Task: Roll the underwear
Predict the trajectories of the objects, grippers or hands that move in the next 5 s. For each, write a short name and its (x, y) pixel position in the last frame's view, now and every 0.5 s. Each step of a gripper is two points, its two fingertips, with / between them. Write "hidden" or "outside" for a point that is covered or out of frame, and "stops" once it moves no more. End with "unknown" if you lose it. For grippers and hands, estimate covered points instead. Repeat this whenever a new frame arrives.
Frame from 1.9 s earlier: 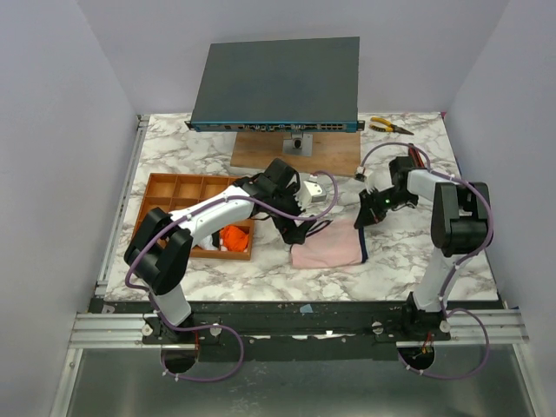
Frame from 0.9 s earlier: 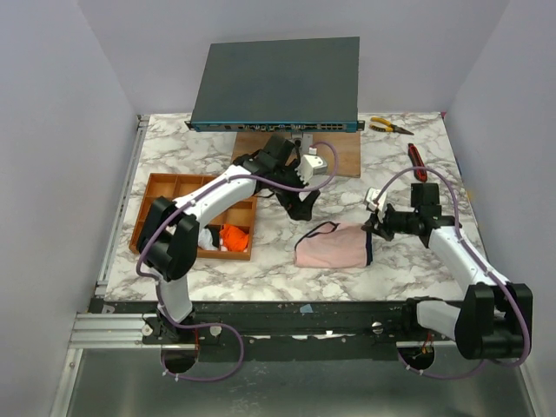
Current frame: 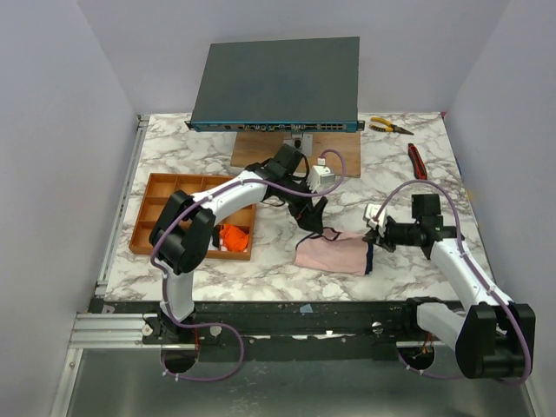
robot's left gripper: (314, 214)/(323, 232) (329, 215)/(335, 234) (335, 226)/(339, 248) (335, 229)/(338, 238) (339, 232)/(339, 233) (337, 235)/(338, 236) (337, 234)/(338, 235) (338, 233)/(339, 234) (340, 232)/(340, 232) (340, 232)/(340, 233) (343, 237)/(344, 238)
robot's right gripper: (363, 237)/(364, 237) (361, 232)/(361, 232) (361, 235)/(361, 235) (361, 237)/(361, 237) (362, 234)/(363, 232) (361, 234)/(364, 225) (361, 241)/(372, 217) (362, 248)/(373, 225) (364, 251)/(375, 229) (367, 249)/(380, 228) (366, 249)/(375, 225)

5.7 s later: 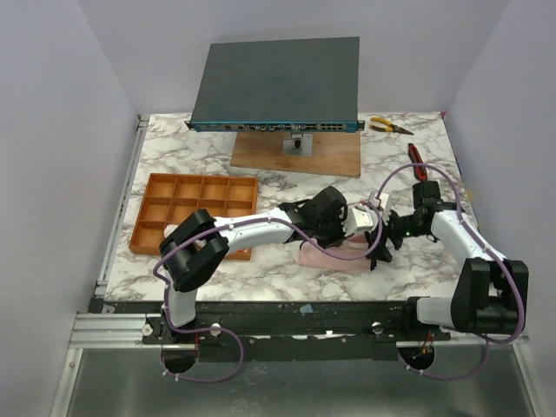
pink underwear with dark trim: (337, 252) (339, 248) (342, 243) (347, 235) stops
robot's left gripper: (340, 243)/(340, 244) (349, 231)/(349, 232) (351, 224)/(351, 225) (356, 219)/(357, 220) (350, 224)/(350, 225) (347, 221)/(347, 222) (349, 234)/(349, 235) (350, 239)/(350, 240) stops
robot's right gripper: (366, 255)/(374, 232) (364, 247)/(376, 224) (367, 242)/(383, 222) (377, 243)/(396, 224) (379, 241)/(395, 225) (387, 225)/(402, 210) (385, 215)/(402, 205) (384, 215)/(400, 207) (365, 201)/(383, 194) (362, 219)/(380, 211) (365, 222)/(385, 212)

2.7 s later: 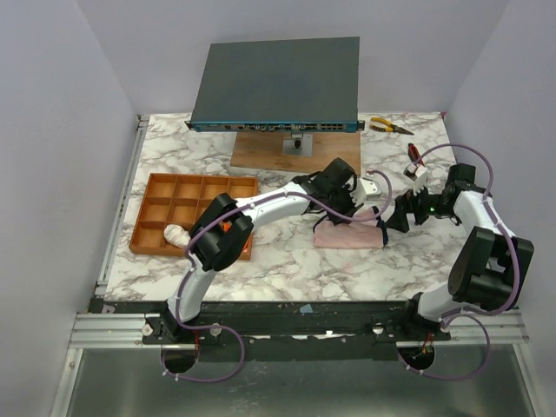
robot's left gripper: (349, 221)/(349, 222) (349, 241)/(350, 242) (349, 239)/(350, 240) (349, 239)/(349, 240) (349, 239)/(349, 240) (348, 238)/(348, 240) (351, 240)/(351, 242) (351, 248)/(352, 251) (350, 253)/(351, 258) (349, 238)/(356, 268) (336, 229)/(343, 261)
robot's right gripper: (385, 224)/(401, 211) (385, 215)/(402, 206) (379, 210)/(396, 203) (360, 204)/(378, 196) (364, 218)/(383, 209) (367, 228)/(386, 218) (374, 230)/(395, 219) (376, 234)/(396, 222) (376, 224)/(396, 213) (377, 231)/(396, 220) (372, 233)/(386, 225)

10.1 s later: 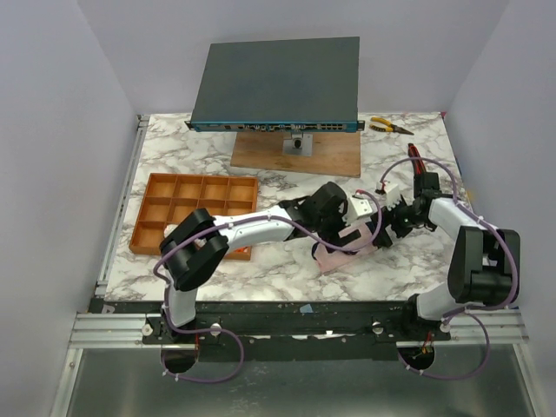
pink underwear with dark trim: (347, 246) (346, 245) (345, 245) (344, 244) (342, 244) (341, 244) (340, 243) (338, 243) stops
robot's left gripper: (331, 216)/(343, 244) (325, 222)/(340, 246) (325, 223)/(341, 247) (329, 213)/(345, 238) (341, 220)/(357, 245) (346, 232)/(360, 257) (344, 226)/(356, 254) (337, 234)/(346, 263) (333, 242)/(339, 271) (319, 226)/(328, 254) (296, 211)/(309, 236)
robot's right gripper: (374, 243)/(391, 229) (374, 232)/(395, 219) (372, 226)/(394, 215) (374, 238)/(394, 225) (377, 238)/(399, 225) (376, 235)/(398, 223) (376, 221)/(398, 209) (376, 224)/(397, 211) (376, 228)/(397, 215) (377, 227)/(398, 214) (377, 220)/(399, 208)

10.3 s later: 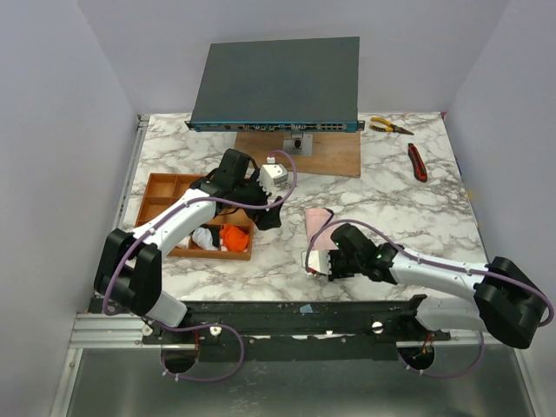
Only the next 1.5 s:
robot's left gripper: (267, 204)/(281, 224) (262, 214)/(274, 235) (266, 223)/(275, 248) (296, 238)/(298, 266)

